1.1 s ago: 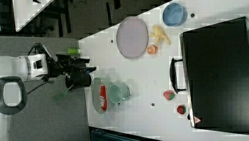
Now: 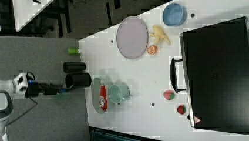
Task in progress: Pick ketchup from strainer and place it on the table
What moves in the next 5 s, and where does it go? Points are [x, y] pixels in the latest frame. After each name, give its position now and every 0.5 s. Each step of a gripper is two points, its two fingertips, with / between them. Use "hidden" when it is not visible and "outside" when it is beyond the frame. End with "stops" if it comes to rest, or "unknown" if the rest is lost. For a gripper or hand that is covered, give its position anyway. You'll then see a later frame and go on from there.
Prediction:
red ketchup bottle: [103, 97] [103, 97] [103, 97] [103, 97] [102, 96] [95, 93] [84, 87] [74, 82] [85, 68] [110, 51] [137, 63]
black robot gripper: [68, 90]/[65, 87] [76, 102]/[73, 101] [91, 103]/[89, 103] [104, 101]/[102, 101] [105, 101]/[103, 102] [98, 98]/[96, 99] [88, 94]/[86, 95] [78, 90]/[76, 91] [90, 78]/[87, 79] [114, 62]/[111, 63] [140, 74]/[137, 74]

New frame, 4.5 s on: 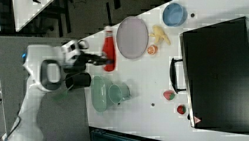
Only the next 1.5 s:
red ketchup bottle: [109, 51] [136, 63] [156, 72] [154, 73]
black robot gripper: [113, 62]/[110, 63] [139, 73]/[136, 73] [157, 81]/[153, 80] [148, 77]/[145, 77]

